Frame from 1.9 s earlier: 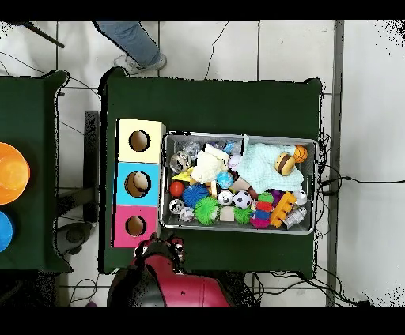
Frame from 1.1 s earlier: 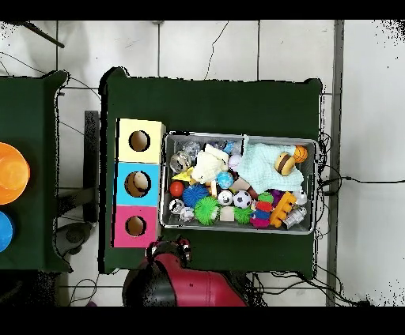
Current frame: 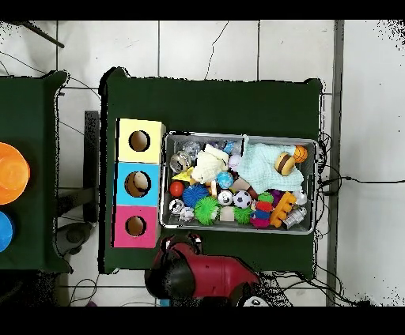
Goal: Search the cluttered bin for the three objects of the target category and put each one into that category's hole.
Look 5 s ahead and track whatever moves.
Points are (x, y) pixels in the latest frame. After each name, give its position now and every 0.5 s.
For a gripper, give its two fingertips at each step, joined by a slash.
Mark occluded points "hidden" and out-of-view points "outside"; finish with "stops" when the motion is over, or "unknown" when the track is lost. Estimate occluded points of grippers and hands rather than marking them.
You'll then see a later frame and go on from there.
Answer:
gripper: (179, 234)/(191, 232) (180, 223)/(192, 221) (179, 215)/(192, 213) (172, 208)/(185, 207) (154, 207)/(166, 205) (150, 191)/(163, 189) (154, 180)/(167, 178) stops

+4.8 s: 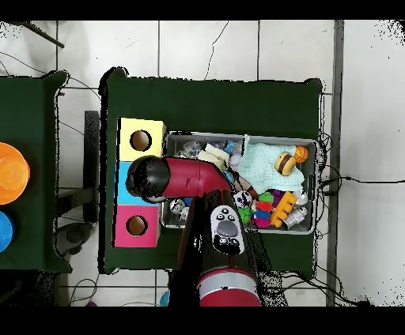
gripper: (154, 179)/(167, 178) (154, 179)/(167, 178) (154, 179)/(167, 178) (153, 178)/(166, 176) (152, 172)/(166, 171) (151, 153)/(166, 152) (154, 141)/(169, 139) (174, 126)/(189, 125) (188, 110)/(203, 109) (198, 107)/(212, 106) (220, 109)/(234, 110)

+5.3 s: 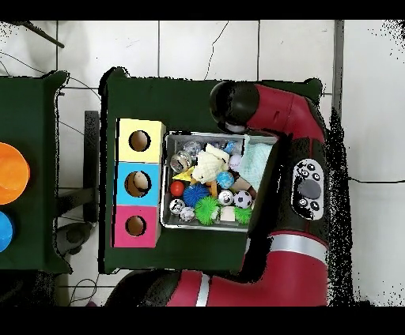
gripper: (232, 111)/(245, 111) (225, 113)/(238, 114) (217, 118)/(231, 119) (221, 117)/(234, 118) (222, 121)/(235, 121) (218, 135)/(230, 135) (216, 140)/(228, 140) (215, 137)/(227, 137) (215, 137)/(227, 137) (215, 137)/(227, 137) (218, 139)/(230, 139)

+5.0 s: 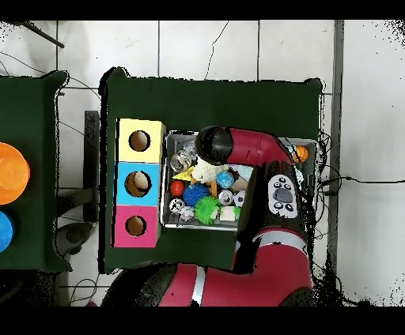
gripper: (218, 139)/(230, 139) (230, 145)/(241, 145) (231, 145)/(243, 145) (229, 145)/(241, 145) (227, 144)/(239, 144) (226, 144)/(238, 144) (226, 146)/(237, 145) (225, 146)/(237, 145) (226, 147)/(238, 146) (228, 147)/(239, 146) (230, 147)/(242, 146)

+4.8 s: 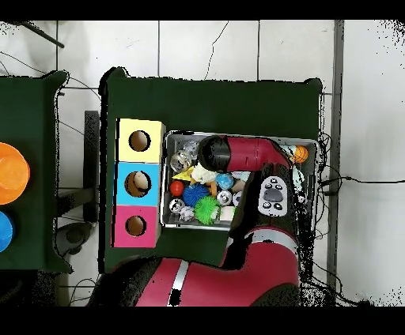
gripper: (229, 147)/(240, 145) (231, 147)/(243, 146) (232, 147)/(244, 146) (231, 147)/(243, 146) (233, 148)/(245, 147) (232, 149)/(244, 148) (235, 154)/(244, 152) (245, 156)/(245, 156) (236, 154)/(241, 154) (230, 154)/(242, 152) (234, 155)/(246, 154)

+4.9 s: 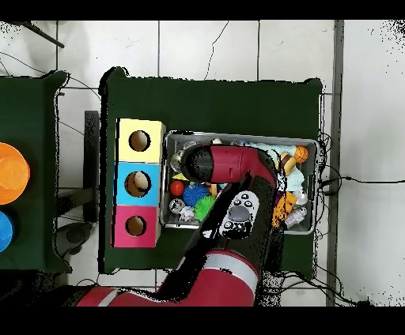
gripper: (233, 155)/(244, 153) (236, 159)/(248, 158) (236, 162)/(247, 161) (237, 160)/(248, 159) (241, 158)/(253, 157) (245, 155)/(257, 154) (245, 154)/(257, 153) (245, 154)/(257, 153) (242, 153)/(254, 153) (232, 153)/(244, 153) (229, 153)/(241, 154)

